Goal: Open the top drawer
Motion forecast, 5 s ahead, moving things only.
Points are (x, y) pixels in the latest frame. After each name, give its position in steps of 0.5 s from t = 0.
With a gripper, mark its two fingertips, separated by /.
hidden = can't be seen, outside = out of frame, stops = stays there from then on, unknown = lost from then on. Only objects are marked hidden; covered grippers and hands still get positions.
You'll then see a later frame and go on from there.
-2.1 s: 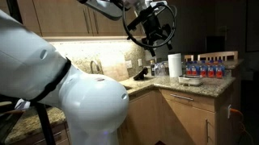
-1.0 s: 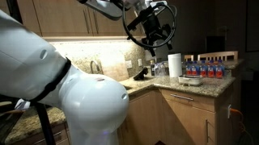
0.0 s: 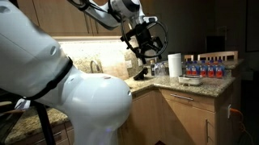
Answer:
gripper: (161, 59)/(147, 64) (154, 79)/(140, 82) (154, 82)/(141, 85) (154, 70)/(141, 75) (155, 77)/(143, 81) (161, 87)/(149, 91) (166, 89)/(155, 95) (165, 89)/(155, 95) (157, 89)/(148, 96) (155, 94)/(148, 102) (157, 96)/(151, 105)

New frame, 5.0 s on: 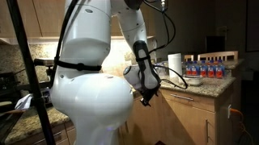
gripper: (157, 96)/(151, 105) (157, 96)/(151, 105) (156, 95)/(151, 105) (157, 95)/(152, 105) (156, 95)/(153, 105) (161, 96)/(158, 106) (158, 97)/(156, 107) (165, 97)/(166, 107) (173, 97)/(173, 107) (175, 97)/(175, 106) (178, 95)/(177, 103)

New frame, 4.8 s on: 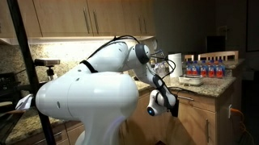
gripper: (177, 96)/(176, 105) (179, 93)/(178, 102) (181, 95)/(180, 101) (181, 96)/(181, 97) (181, 95)/(181, 97) (178, 95)/(177, 101) (176, 94)/(174, 102) (177, 94)/(176, 101) (180, 93)/(178, 101) (180, 93)/(178, 101) (180, 95)/(179, 98)

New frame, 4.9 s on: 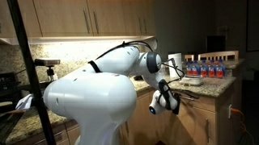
wooden drawer with metal handle: (188, 100) (188, 100) (188, 100) (188, 100) (188, 101) (186, 103) (184, 105) (183, 106) (182, 107) (180, 108) (178, 110)
gripper: (180, 95)/(179, 98) (180, 95)/(180, 96) (180, 95)/(180, 96) (180, 95)/(179, 96) (178, 95)/(178, 97) (175, 97)/(175, 99) (171, 100)/(170, 102) (168, 102)/(167, 104) (165, 104)/(165, 106) (163, 106)/(162, 108) (159, 109)/(158, 110)

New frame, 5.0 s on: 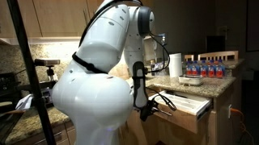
gripper: (159, 109)/(158, 110) (156, 111)/(155, 112) (156, 111)/(155, 112) (148, 95)/(145, 101) (147, 83)/(141, 92) (151, 81)/(144, 89) (151, 80)/(143, 85) (155, 79)/(146, 82) (158, 75)/(151, 78) (158, 75)/(150, 78) (168, 73)/(158, 76)

